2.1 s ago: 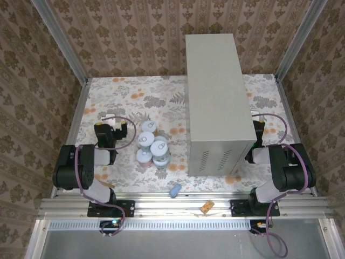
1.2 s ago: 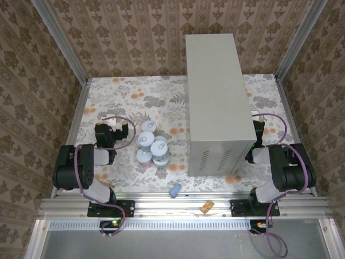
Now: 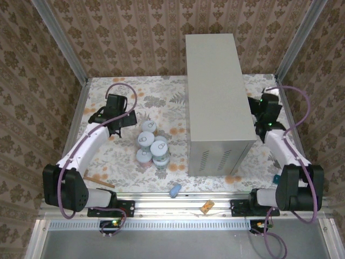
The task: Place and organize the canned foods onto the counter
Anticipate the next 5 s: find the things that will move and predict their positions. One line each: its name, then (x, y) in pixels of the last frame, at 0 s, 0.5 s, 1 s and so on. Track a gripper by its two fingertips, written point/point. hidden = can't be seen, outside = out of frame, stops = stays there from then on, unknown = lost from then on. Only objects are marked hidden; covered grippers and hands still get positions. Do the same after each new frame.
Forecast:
light blue can: (146, 141) (146, 141) (146, 141) (146, 141) (146, 141) (146, 141) (144, 138) (144, 121) (153, 123) (157, 127) (157, 127)
robot's left gripper: (110, 121)/(130, 117) (125, 128)/(145, 125) (134, 134)/(154, 131) (134, 138)/(154, 134) (136, 141)/(154, 136) (139, 143)/(152, 138) (136, 135)/(150, 130) (138, 115)/(153, 114) (149, 118)/(160, 119) (153, 124)/(163, 127) (155, 123)/(164, 126)
robot's right gripper: (251, 99)/(271, 104) (268, 87)/(292, 95) (245, 100)/(269, 96) (212, 139)/(225, 120) (189, 153)/(199, 131) (185, 154)/(195, 131) (185, 153)/(194, 130) (179, 147)/(188, 122) (163, 143)/(172, 117) (155, 140)/(164, 115) (155, 137)/(162, 118)

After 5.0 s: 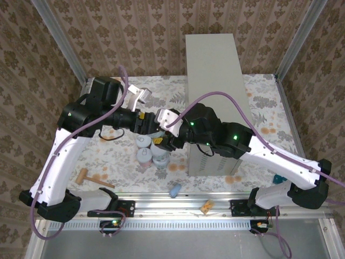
light blue can: (157, 127) (162, 121) (180, 104) (207, 104) (224, 111) (225, 111) (221, 111) (213, 113) (214, 114) stops
robot's left gripper: (155, 123)/(164, 126) (158, 120)/(169, 124) (135, 99)/(144, 99) (156, 105)/(164, 114) (194, 101)/(204, 117) (202, 97)/(213, 115) (216, 100)/(223, 119) (222, 100)/(228, 117) (223, 98)/(230, 112) (223, 100)/(231, 114) (228, 98)/(238, 117)
robot's right gripper: (155, 137)/(162, 118) (160, 133)/(168, 115) (170, 114)/(182, 99) (205, 113)/(220, 101) (214, 123)/(229, 111) (214, 121)/(228, 110) (210, 121)/(223, 110) (205, 124)/(217, 112) (205, 125)/(218, 113) (210, 127)/(229, 112) (239, 134)/(259, 119)

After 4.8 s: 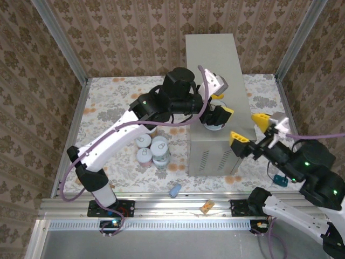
light blue can: (216, 115) (218, 116) (218, 116) (220, 105) (221, 94) (221, 69) (220, 49) (219, 44) stops
robot's left gripper: (223, 98)/(232, 113) (227, 94)/(239, 117) (179, 84)/(194, 109) (147, 102)/(164, 122) (143, 103)/(160, 122) (145, 103)/(162, 121) (149, 101)/(166, 118) (148, 99)/(165, 114) (150, 99)/(166, 114) (149, 100)/(166, 115) (149, 102)/(166, 116)
robot's right gripper: (230, 131)/(250, 116) (236, 135)/(257, 121) (217, 126)/(238, 111) (201, 113)/(220, 100) (206, 90)/(223, 83) (214, 51)/(231, 48) (210, 35)/(226, 34) (214, 34)/(230, 33) (210, 30)/(231, 29) (216, 36)/(239, 35) (236, 47)/(260, 48)

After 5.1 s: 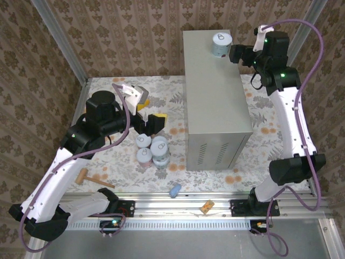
light blue can with brown print: (160, 151) (160, 151) (160, 151) (160, 151) (160, 151) (160, 150) (159, 145) (159, 140) (164, 133) (176, 122) (189, 111)
robot's left gripper: (149, 102)/(166, 116) (150, 102)/(166, 115) (149, 103)/(166, 115) (143, 120)/(161, 127) (145, 142)/(164, 150) (148, 144)/(166, 152) (150, 144)/(168, 152) (152, 144)/(166, 150) (152, 123)/(166, 131) (156, 99)/(169, 111) (181, 101)/(193, 115)
robot's right gripper: (235, 48)/(258, 49) (229, 47)/(251, 48) (227, 43)/(249, 44) (232, 61)/(256, 60) (211, 103)/(231, 93) (195, 137)/(210, 116) (192, 147)/(205, 123) (194, 142)/(209, 119) (206, 132)/(225, 111) (221, 134)/(242, 114) (226, 138)/(248, 119)

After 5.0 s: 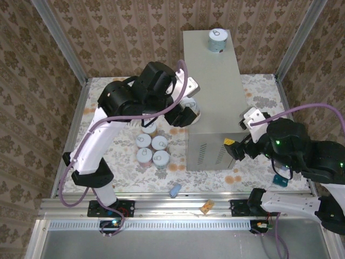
light blue can with brown print: (189, 111) (195, 110) (201, 110) (203, 108) (203, 103) (203, 98) (202, 83) (200, 66) (198, 50) (198, 44) (198, 42)
robot's left gripper: (181, 101)/(193, 115) (193, 100)/(204, 114) (200, 98)/(213, 115) (197, 102)/(211, 122) (192, 100)/(206, 116) (196, 92)/(207, 104) (192, 73)/(203, 82) (191, 53)/(202, 60) (191, 45)/(202, 53) (190, 40)/(202, 48) (188, 38)/(202, 46)
robot's right gripper: (226, 138)/(248, 119) (233, 138)/(255, 120) (235, 138)/(258, 120) (236, 139)/(259, 121) (234, 137)/(257, 119) (232, 137)/(255, 120) (231, 134)/(255, 117) stops

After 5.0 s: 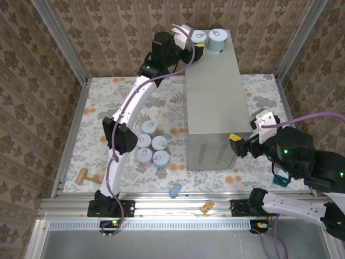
pink can: (144, 158) (144, 158) (144, 158) (144, 158) (144, 158) (144, 158) (144, 158) (145, 157) (146, 157) (148, 152) (150, 143)
robot's left gripper: (189, 38)/(202, 46) (186, 41)/(202, 50) (175, 51)/(192, 60) (143, 86)/(163, 94) (125, 136)/(145, 140) (120, 154)/(141, 156) (126, 159)/(146, 160) (133, 157)/(151, 158) (136, 158)/(153, 159) (138, 156)/(152, 156) (133, 147)/(147, 148)
robot's right gripper: (232, 133)/(256, 119) (231, 133)/(255, 119) (229, 133)/(253, 118) (216, 131)/(238, 115) (189, 141)/(206, 119) (183, 150)/(197, 126) (183, 149)/(196, 125) stops

